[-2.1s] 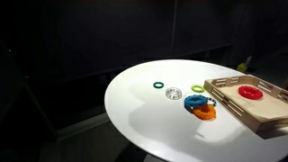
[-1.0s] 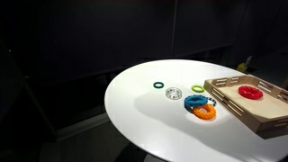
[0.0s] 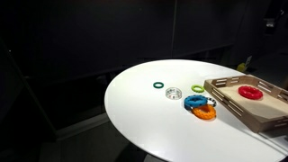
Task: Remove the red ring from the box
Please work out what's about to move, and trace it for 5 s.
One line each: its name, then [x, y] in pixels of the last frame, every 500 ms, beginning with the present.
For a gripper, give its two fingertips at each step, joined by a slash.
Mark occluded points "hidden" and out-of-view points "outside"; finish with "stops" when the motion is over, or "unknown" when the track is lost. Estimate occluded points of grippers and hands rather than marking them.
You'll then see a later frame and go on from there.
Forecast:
gripper: outside/[271, 35] [286, 45]/[269, 49] [286, 44]/[269, 48] [282, 47]/[264, 49] [272, 65]/[255, 67] [268, 82]/[251, 84] [265, 88]/[249, 91] [263, 92]/[247, 95] [259, 93]/[247, 95] [253, 93]/[249, 94] [253, 92]/[249, 93]

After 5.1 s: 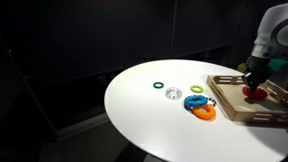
red ring: [255, 93] [254, 93] [254, 93] [254, 93] [254, 93] [254, 93] [254, 93] [254, 93] [252, 92] [250, 91] [248, 88]
gripper: [252, 92]/[249, 92] [249, 86]/[249, 86] [253, 83]/[243, 85] [258, 84]/[241, 88] [255, 87]/[239, 91] [255, 90]/[238, 93] [255, 90]/[238, 93] [251, 90]/[236, 93] [248, 90]/[236, 93] [244, 92]/[238, 93] [244, 89]/[239, 91]

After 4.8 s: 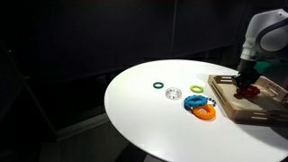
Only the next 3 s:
red ring: [248, 91] [243, 83] [231, 75] [217, 76] [205, 89] [202, 93] [202, 93]
black and white striped ring: [209, 102] [209, 102] [209, 102] [209, 102] [213, 104] stops
gripper: [244, 91]/[239, 92] [242, 85]/[237, 87] [229, 77]/[223, 78] [214, 76]/[210, 78] [215, 75]/[204, 80] [225, 75]/[210, 81] [245, 66]/[229, 72]

